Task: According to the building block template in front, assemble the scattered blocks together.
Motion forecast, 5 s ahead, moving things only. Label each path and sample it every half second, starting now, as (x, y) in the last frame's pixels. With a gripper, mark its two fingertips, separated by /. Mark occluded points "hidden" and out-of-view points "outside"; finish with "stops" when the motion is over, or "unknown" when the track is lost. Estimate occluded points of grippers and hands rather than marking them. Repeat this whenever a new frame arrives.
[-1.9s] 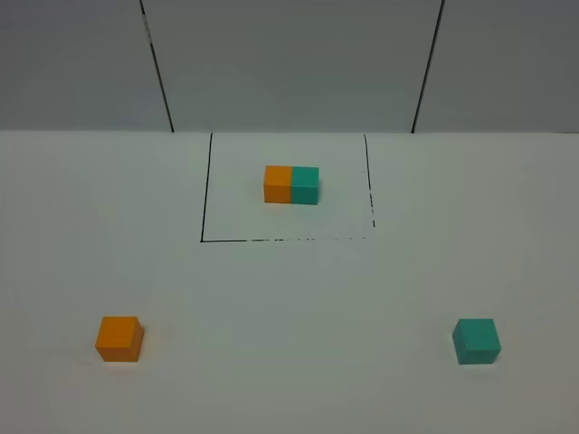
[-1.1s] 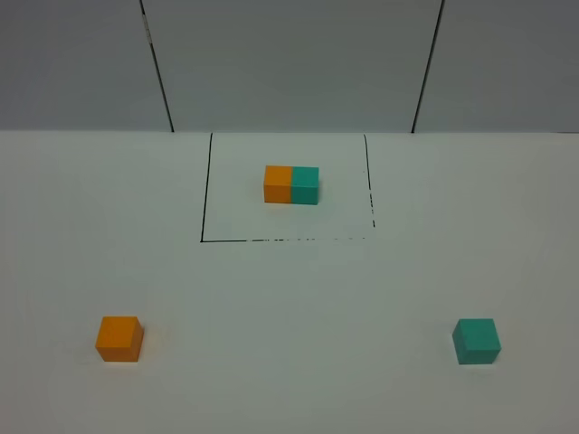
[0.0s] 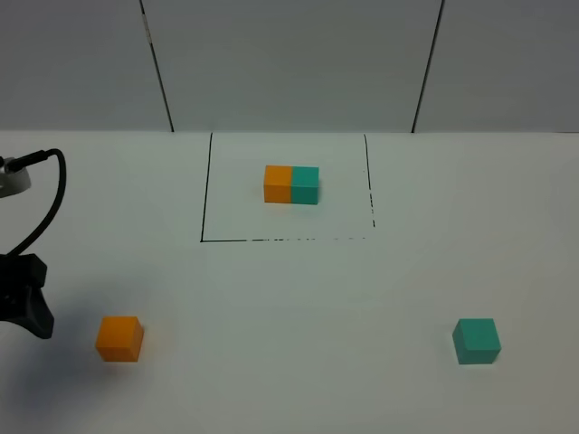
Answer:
orange cube: (119, 339) (119, 339) (119, 339) (119, 339) (119, 339) (117, 339) (114, 339) (126, 331) (173, 304) (247, 269) (280, 290)
left gripper: (0, 340)/(46, 336) (40, 332)/(108, 329) (57, 338)/(135, 339) (60, 348)/(136, 351) (67, 353)/(138, 355) (80, 356)/(136, 357) (93, 359)/(134, 359) (109, 344)/(142, 354) (163, 304)/(177, 335) (239, 270)/(235, 305) (271, 289)/(266, 324)

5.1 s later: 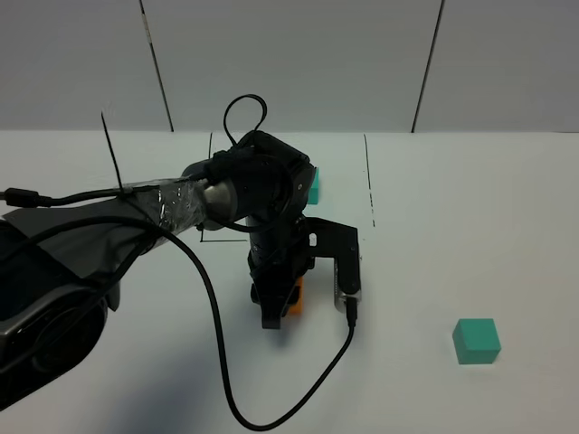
left gripper: (276, 292)/(271, 326) (280, 297)/(276, 333) (281, 292)/(275, 335) (282, 277)/(272, 339) (268, 262)/(262, 325) (140, 179)/(186, 226) outside outside outside outside outside

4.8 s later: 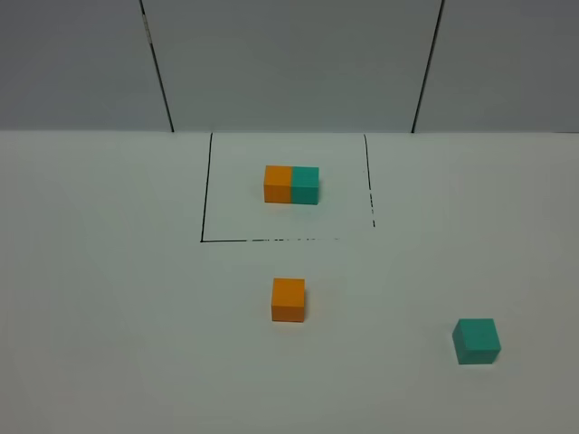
teal cube: (476, 341) (476, 341) (476, 341) (476, 341) (476, 341) (476, 341) (476, 341) (476, 341) (477, 341) (482, 341) (453, 323)
right gripper: outside outside outside outside outside (482, 335)/(572, 341) (449, 340)/(539, 344) (434, 355)/(522, 356) (438, 359)/(513, 360) (457, 360)/(504, 359) (439, 350)/(466, 336)

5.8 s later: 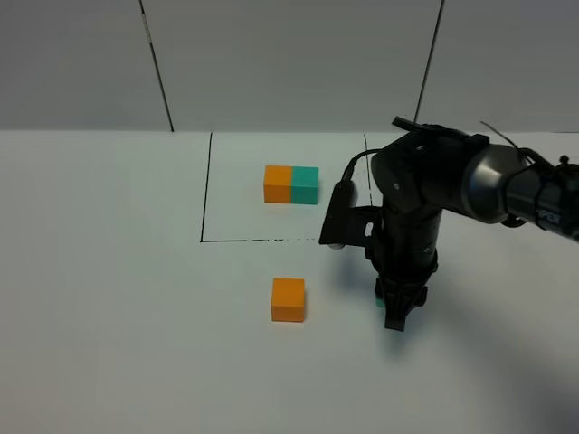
teal cube: (394, 288) (363, 297) (343, 301) (332, 301) (330, 301) (327, 301) (324, 300) (320, 300) stops
right gripper: (394, 328)/(393, 290) (369, 335)/(366, 298) (352, 339)/(348, 302) (340, 342)/(337, 303) (339, 343)/(336, 303) (336, 342)/(332, 303) (333, 341)/(330, 302) (331, 341)/(326, 302) (332, 342)/(326, 303) (327, 340)/(324, 287) (379, 305)/(387, 256)

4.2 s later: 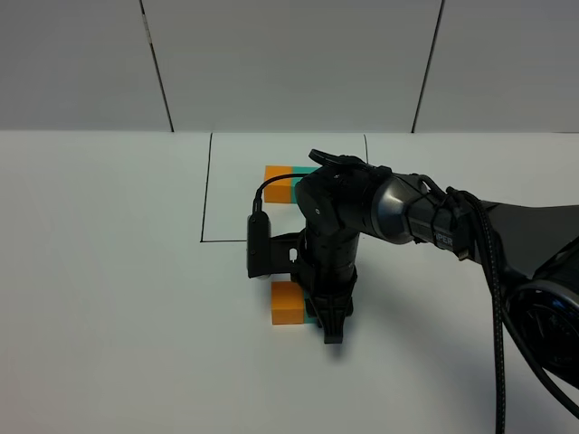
right gripper: (333, 342)/(326, 303) (326, 337)/(328, 273) (427, 276)/(442, 241) (528, 216)/(556, 210) outside outside outside outside outside outside outside

